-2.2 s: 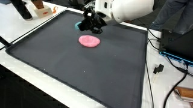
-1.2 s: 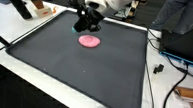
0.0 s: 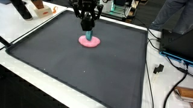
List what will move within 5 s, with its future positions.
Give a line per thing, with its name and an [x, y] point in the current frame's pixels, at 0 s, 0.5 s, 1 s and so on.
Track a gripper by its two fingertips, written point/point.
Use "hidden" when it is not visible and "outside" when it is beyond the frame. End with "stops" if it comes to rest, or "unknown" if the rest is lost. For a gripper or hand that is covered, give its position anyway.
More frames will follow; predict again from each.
teal measuring spoon: [89, 34] [96, 34] [100, 34] [102, 34] [103, 35] [104, 37] [104, 37] [104, 37] [103, 35] [101, 30] [100, 24]
gripper: [85, 26]/[93, 27] [90, 27]/[98, 25] [93, 27]/[100, 25] [95, 28]/[101, 25] [95, 30]/[102, 26] [96, 32]/[102, 28] [96, 33]/[102, 29] [96, 33]/[102, 29] [96, 31]/[102, 27] [95, 25]/[102, 21] [94, 16]/[103, 13]

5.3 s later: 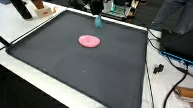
teal measuring spoon: [99, 22] [97, 18] [96, 15] [97, 13] [97, 14] [98, 14] [100, 17] [98, 20] [97, 25] [95, 30] [93, 34]
gripper: [93, 11]/[102, 10] [92, 6]/[101, 7] [92, 2]/[101, 3] outside/[102, 0] outside/[102, 1] [92, 0]/[101, 1] [93, 6]/[102, 3] [89, 13]/[96, 7] [87, 20]/[93, 15] [86, 26]/[90, 21] [84, 31]/[88, 26]

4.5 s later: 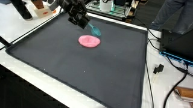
teal measuring spoon: [95, 30] [93, 34] [93, 37] [93, 38] [93, 38] [93, 38] [92, 38] [93, 38] [94, 37] [96, 32] [95, 27]
gripper: [85, 27]/[90, 21] [84, 31]/[88, 26] [84, 34]/[88, 29] [83, 35]/[87, 31] [83, 35]/[87, 32] [83, 35]/[86, 32] [82, 36]/[85, 33] [83, 36]/[86, 32] [84, 34]/[88, 31] [87, 28]/[93, 24] [86, 20]/[94, 16]

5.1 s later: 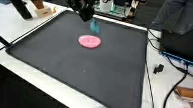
teal measuring spoon: [94, 25] [92, 22] [93, 20] [93, 19] [92, 18] [91, 18] [91, 16] [91, 15] [91, 15] [88, 17] [86, 19]
gripper: [86, 18]/[93, 15] [86, 11]/[94, 11] [87, 9]/[96, 10] [89, 8]/[98, 9] [90, 8]/[99, 9] [88, 7]/[97, 9] [90, 4]/[97, 10] [93, 3]/[98, 12] [95, 8]/[99, 17] [93, 12]/[95, 21] [92, 15]/[93, 23]

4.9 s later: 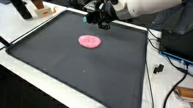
teal measuring spoon: [86, 19] [85, 20] [84, 20] [83, 19] [82, 14] [87, 15] [90, 17] [91, 18] [91, 18] [90, 19] [84, 23]
gripper: [92, 14]/[93, 23] [91, 16]/[93, 24] [90, 16]/[91, 25] [88, 13]/[90, 22] [86, 6]/[89, 16] [87, 3]/[91, 13] [86, 4]/[92, 12] [87, 6]/[92, 13] [87, 6]/[93, 12] [87, 6]/[93, 12] [76, 11]/[82, 16]

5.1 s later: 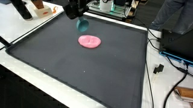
teal measuring spoon: [82, 24] [82, 27] [85, 29] [87, 30] [88, 31] [89, 32] [89, 33] [88, 33] [87, 31] [85, 29] [83, 26]
gripper: [75, 12]/[80, 16] [71, 17]/[76, 17] [73, 21]/[77, 19] [77, 25]/[80, 22] [77, 27]/[81, 24] [78, 28]/[81, 25] [79, 29]/[82, 26] [78, 29]/[81, 27] [77, 28]/[81, 26] [75, 23]/[80, 22] [73, 16]/[79, 17]

